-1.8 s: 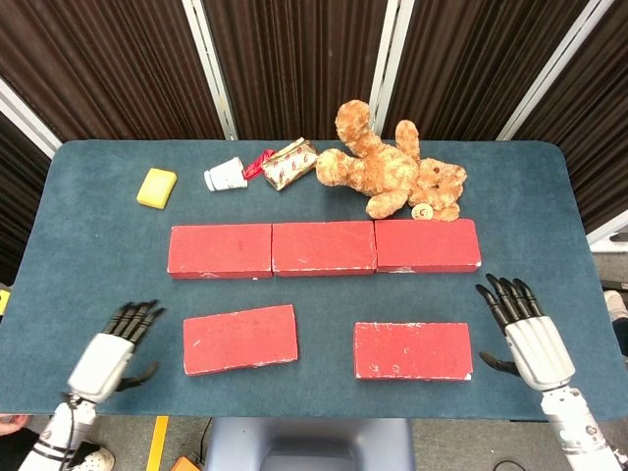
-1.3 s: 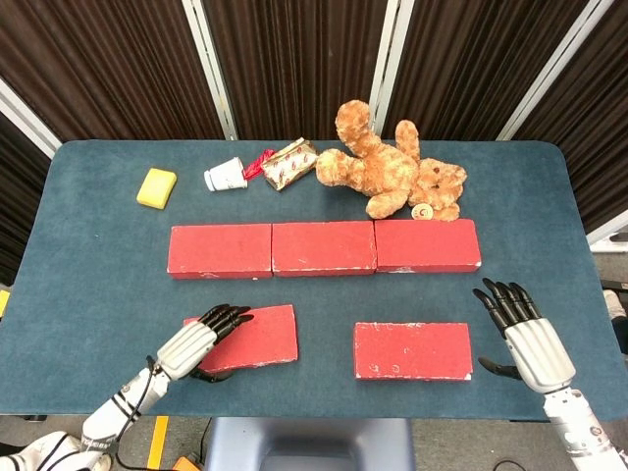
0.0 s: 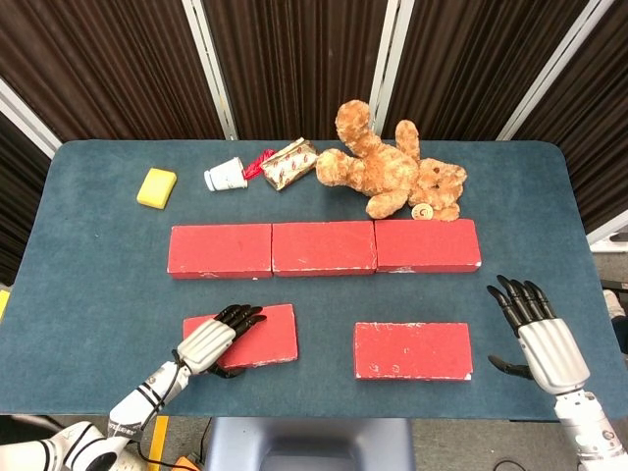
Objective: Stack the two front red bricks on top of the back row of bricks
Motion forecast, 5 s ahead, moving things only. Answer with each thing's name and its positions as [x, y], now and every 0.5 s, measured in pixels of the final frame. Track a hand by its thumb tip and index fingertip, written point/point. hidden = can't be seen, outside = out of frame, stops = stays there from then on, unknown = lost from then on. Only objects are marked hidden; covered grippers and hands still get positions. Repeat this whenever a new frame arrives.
red brick with chipped edge: [240, 339] [236, 337] [236, 330] [246, 291] [252, 247] [268, 242] stops
left robot hand: [243, 371]/[267, 317] [240, 369]/[262, 315] [239, 361]/[263, 307] [244, 324]/[275, 272] [253, 277]/[279, 224] [269, 271]/[295, 221] [274, 271]/[301, 222] [274, 271]/[301, 223] [272, 274]/[300, 224] [269, 276]/[298, 224] [270, 281]/[299, 228]
right robot hand: [489, 356]/[488, 286] [486, 357]/[483, 287] [485, 357]/[482, 287] [488, 352]/[486, 284] [492, 342]/[493, 274] [497, 339]/[501, 269] [501, 339]/[506, 269] [504, 339]/[510, 269] [505, 340]/[511, 270] [504, 341]/[510, 271] [497, 347]/[500, 277]

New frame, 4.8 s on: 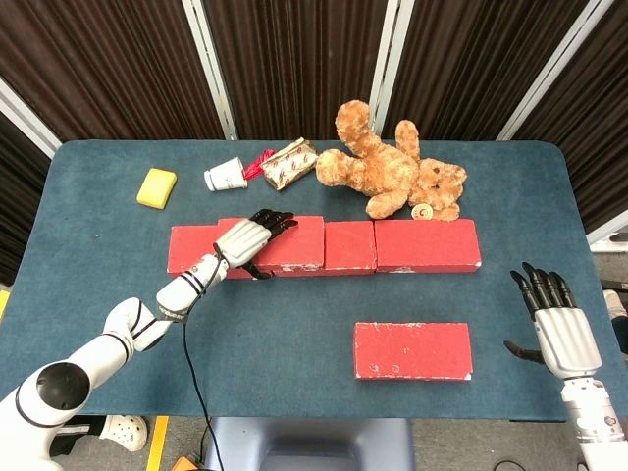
red brick with white specks: [412, 350] [412, 350] [412, 350] [412, 350] [413, 343] [415, 317] [397, 249] [387, 226] [383, 237] [381, 236] [378, 236]
left robot hand: [270, 276]/[298, 223] [271, 288]/[300, 235] [146, 337]/[142, 279] [132, 344]/[127, 287] [131, 345]/[129, 287] [130, 346]/[129, 288] [128, 341]/[127, 287] [121, 335]/[118, 282] [120, 335]/[116, 282] [118, 333]/[113, 280] [116, 333]/[111, 280]
right robot hand: [504, 341]/[510, 271] [487, 356]/[484, 286] [426, 380]/[402, 316] [405, 382]/[382, 318] [405, 374]/[384, 309] [406, 348]/[387, 285] [391, 281]/[362, 221] [383, 255]/[360, 197] [379, 265]/[354, 210] [376, 265]/[350, 207] [373, 267]/[348, 210]

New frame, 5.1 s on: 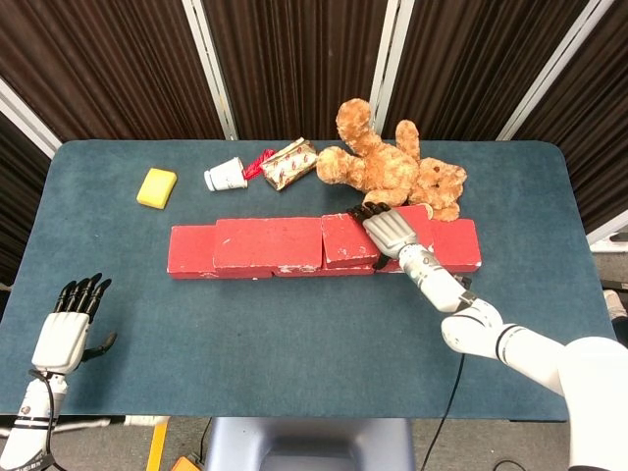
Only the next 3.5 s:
left robot hand: [116, 333]/[111, 280] [117, 334]/[112, 281] [128, 336]/[126, 283] stops
right robot hand: [373, 267]/[347, 211] [394, 256]/[371, 194] [457, 235]/[454, 198] [440, 236]/[438, 212] [435, 236]/[433, 219] [432, 240]/[430, 224] [429, 244]/[428, 231] [426, 247]/[427, 234]

